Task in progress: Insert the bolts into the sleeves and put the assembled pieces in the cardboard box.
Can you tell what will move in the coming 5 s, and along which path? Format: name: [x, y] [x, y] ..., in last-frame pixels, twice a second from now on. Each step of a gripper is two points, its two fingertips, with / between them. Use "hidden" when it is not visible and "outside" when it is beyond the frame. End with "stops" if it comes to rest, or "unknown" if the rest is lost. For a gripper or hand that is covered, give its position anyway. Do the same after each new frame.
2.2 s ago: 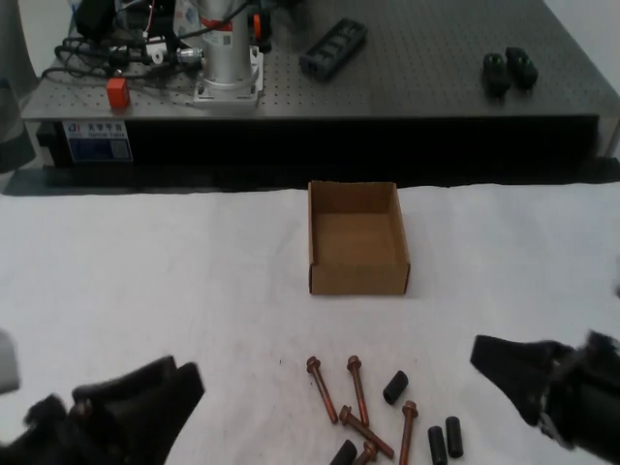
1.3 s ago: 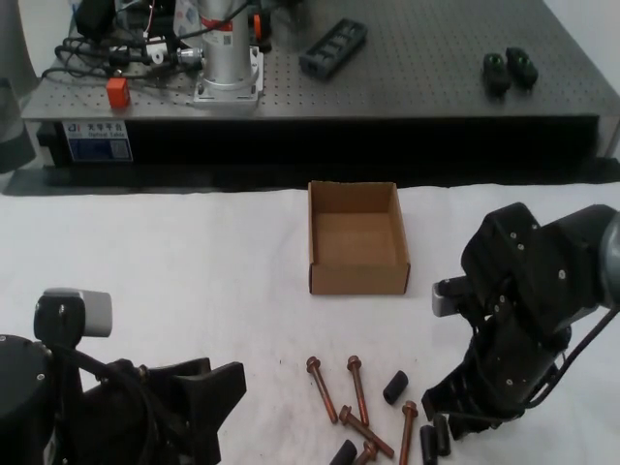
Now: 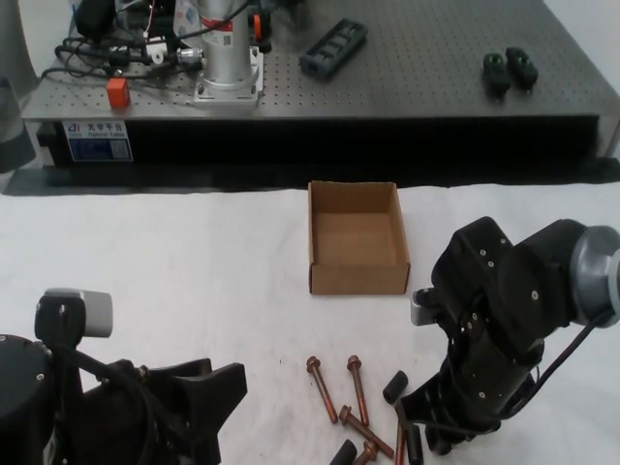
black cylindrical sleeve: [434, 435] [437, 434] [468, 410] [487, 396] hidden hidden [502, 426] [386, 335] [384, 308] [382, 288] [383, 261]
copper flange bolt: [359, 389] [359, 389] [359, 389] [359, 389] [359, 389] [364, 370] [375, 321] [382, 252] [386, 237] [386, 231] [387, 229]
left gripper: [207, 365]/[241, 373] [209, 388]/[243, 396] [253, 367]/[280, 366] [292, 362]/[317, 358] [323, 380]/[352, 383] [349, 371]/[376, 377] [368, 320]/[382, 323] [381, 235]/[390, 246] [386, 221]/[395, 230] [386, 216]/[395, 226] [379, 216]/[387, 232]
right gripper: [427, 442]/[444, 450] [432, 445]/[447, 450] [464, 421]/[479, 426] [498, 418]/[512, 422] [533, 448]/[547, 449] [537, 456]/[550, 451] [495, 434]/[504, 418] [377, 344]/[382, 326] [374, 315]/[380, 300] [371, 294]/[378, 280] [374, 267]/[380, 254]

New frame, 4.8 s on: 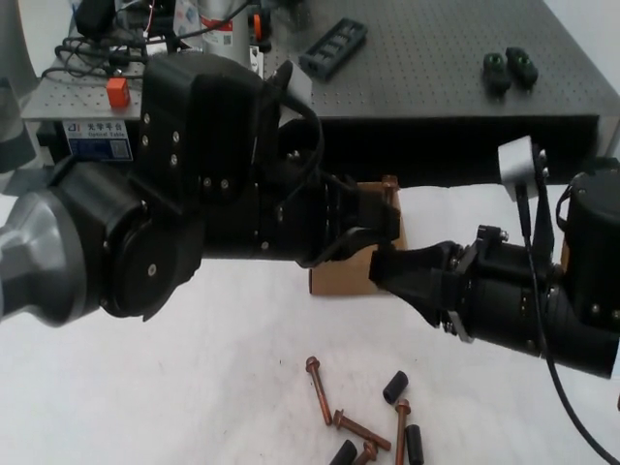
black cylindrical sleeve: [384, 266] [383, 254] [382, 241] [379, 234] [375, 232] [375, 232] [375, 232] [375, 232] hidden [375, 232] [375, 232]
black cylindrical sleeve: [414, 445] [414, 445] [414, 445] [414, 445] [414, 445] [414, 444] [418, 443] [467, 417] [565, 422] [586, 428] [582, 427]
copper flange bolt: [387, 228] [386, 232] [384, 236] [380, 241] [377, 239] [377, 239] [377, 239] [377, 239] hidden [377, 239] [377, 239]
left gripper: [387, 214]/[397, 224] [365, 220]/[372, 245] [343, 226]/[347, 267] [325, 231]/[326, 284] [321, 236]/[320, 295] [321, 236]/[320, 295] [321, 236]/[320, 295] [318, 325]/[350, 347] [332, 387]/[396, 418] [374, 422]/[417, 443] [399, 435]/[414, 442]
right gripper: [373, 272]/[379, 258] [374, 258]/[382, 249] [376, 245]/[385, 240] [368, 228]/[393, 226] [406, 214]/[436, 208] [409, 441]/[436, 441] [414, 450]/[430, 455] [463, 428]/[477, 431] [561, 431]/[577, 437] [582, 435]/[598, 442] [577, 435]/[593, 443]

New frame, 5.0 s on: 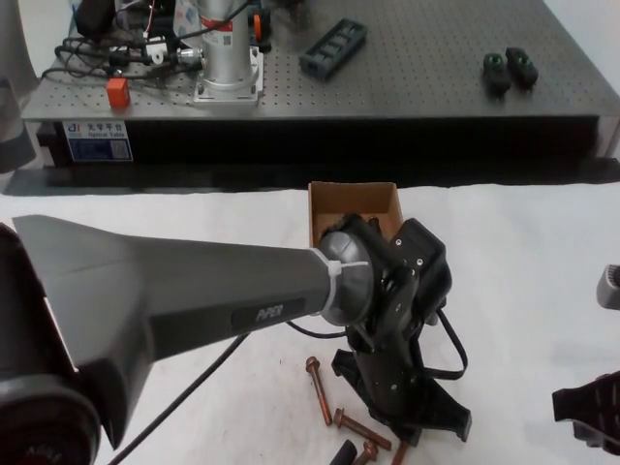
black cylindrical sleeve: [582, 427] [456, 414] [419, 375] [405, 329] [394, 288] [421, 202] [374, 198] [368, 227] hidden hidden hidden
copper flange bolt: [405, 440] [394, 282] [394, 251] [396, 253] [398, 255] [419, 212] [375, 207] [369, 233] hidden hidden hidden
copper flange bolt: [320, 389] [320, 389] [320, 389] [320, 389] [320, 389] [320, 389] [320, 389] [320, 389] [320, 389] [320, 389] [339, 342]
left gripper: [399, 435]/[414, 442] [391, 269]/[402, 278] [392, 237]/[402, 246] [394, 239]/[405, 248] [397, 239]/[408, 248] [349, 195]/[353, 260] [317, 223]/[317, 283] [296, 253]/[296, 310] [242, 302]/[236, 360] [189, 323]/[182, 388] [228, 341]/[222, 413]
right gripper: [577, 435]/[593, 443] [448, 422]/[456, 410] [410, 383]/[417, 367] [395, 338]/[402, 321] [384, 297]/[390, 281] [410, 206]/[420, 196] [370, 196]/[384, 197] [372, 191]/[393, 188] [335, 295]/[356, 295] [307, 408]/[326, 397] [331, 348]/[344, 346]

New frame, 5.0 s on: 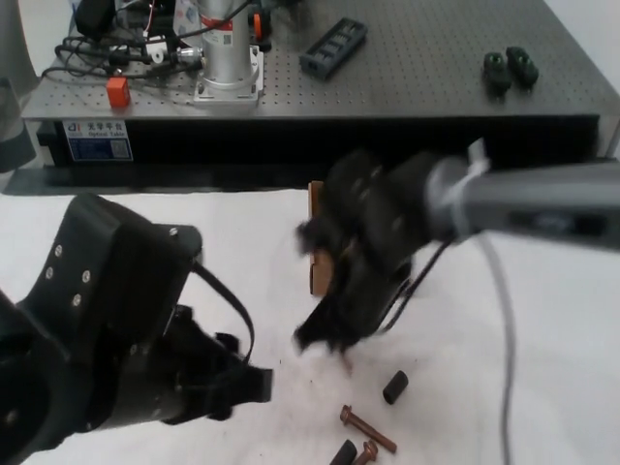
black cylindrical sleeve: [343, 456] [343, 456] hidden hidden hidden hidden [393, 296] [390, 270] [387, 244] hidden hidden
copper flange bolt: [339, 342] [519, 300] [533, 371] [539, 399] [504, 344] [446, 253] [398, 182] [395, 194] [391, 205] hidden hidden
left gripper: [228, 341]/[222, 413] [302, 418]/[339, 445] [321, 445]/[349, 459] [330, 456]/[351, 463] [346, 417]/[364, 426] [370, 349]/[387, 361] [389, 290]/[405, 304] [387, 265]/[403, 278] [385, 240]/[400, 251] [365, 185]/[377, 195] [352, 193]/[364, 199]
right gripper: [331, 348]/[344, 346] [511, 304]/[526, 302] [525, 378]/[540, 374] [531, 407]/[545, 402] [495, 352]/[508, 344] [437, 260]/[446, 247] [389, 187]/[396, 171] [385, 193]/[392, 176] [381, 199]/[389, 182] [456, 255]/[462, 237] [500, 318]/[511, 293]

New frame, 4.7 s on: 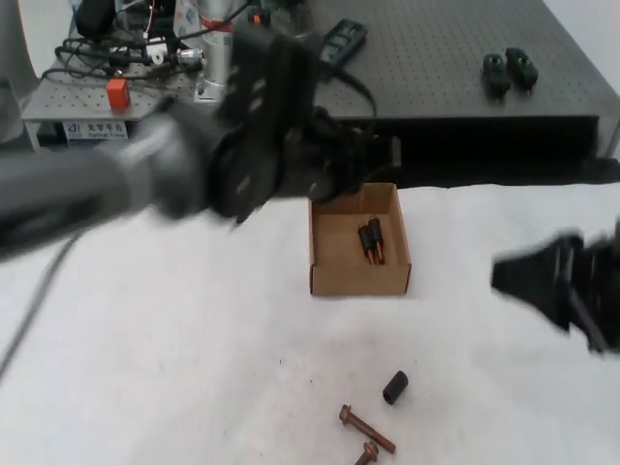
black cylindrical sleeve: [395, 387] [395, 387] [395, 387] hidden [395, 387] [395, 387] [395, 387] [398, 391] [397, 390] [391, 340] [394, 290]
copper flange bolt: [367, 429] [367, 429] [367, 429] [367, 429] [366, 425] [444, 411] [575, 392] [583, 436] [582, 434] [543, 344] [448, 190]
left gripper: [356, 161]/[366, 170] [349, 214]/[363, 219] [314, 237]/[331, 241] [236, 216]/[255, 221] [209, 215]/[228, 218] [275, 266]/[295, 271] [381, 342]/[401, 354] [386, 374]/[413, 395] [387, 388]/[405, 401] [384, 342]/[398, 350] [391, 285]/[405, 298]
right gripper: [494, 282]/[499, 264] [504, 342]/[518, 312] [475, 390]/[495, 359] [388, 420]/[406, 405] [357, 429]/[372, 420] [436, 410]/[450, 405] [565, 384]/[579, 382] [573, 429]/[589, 426] [572, 427]/[587, 424] [534, 329]/[544, 318] [441, 176]/[452, 158]

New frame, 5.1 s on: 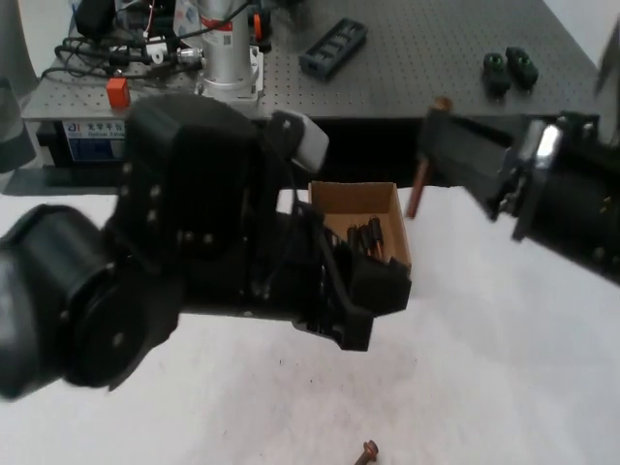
black cylindrical sleeve: [395, 281] [393, 251] [394, 252] [383, 250] [364, 245] [345, 240] [335, 237] [330, 236] [335, 235] stops
copper flange bolt: [426, 157] [416, 176] [410, 190] [394, 205] [370, 221] [347, 237] [335, 243] [332, 242] [336, 242] stops
left gripper: [393, 274]/[407, 288] [392, 249]/[407, 264] [392, 250]/[407, 264] [379, 247]/[395, 259] [358, 243]/[376, 251] [336, 239]/[357, 243] [290, 240]/[312, 244] [228, 245]/[248, 251] [174, 290]/[194, 294] [184, 311]/[204, 317] [287, 406]/[302, 417]
right gripper: [420, 144]/[432, 124] [410, 159]/[420, 139] [403, 175]/[413, 155] [424, 228]/[432, 208] [463, 304]/[468, 285] [502, 379]/[505, 362] [476, 428]/[484, 415] [407, 459]/[425, 454] [392, 463]/[408, 463] [394, 463]/[406, 463] [462, 418]/[472, 404]

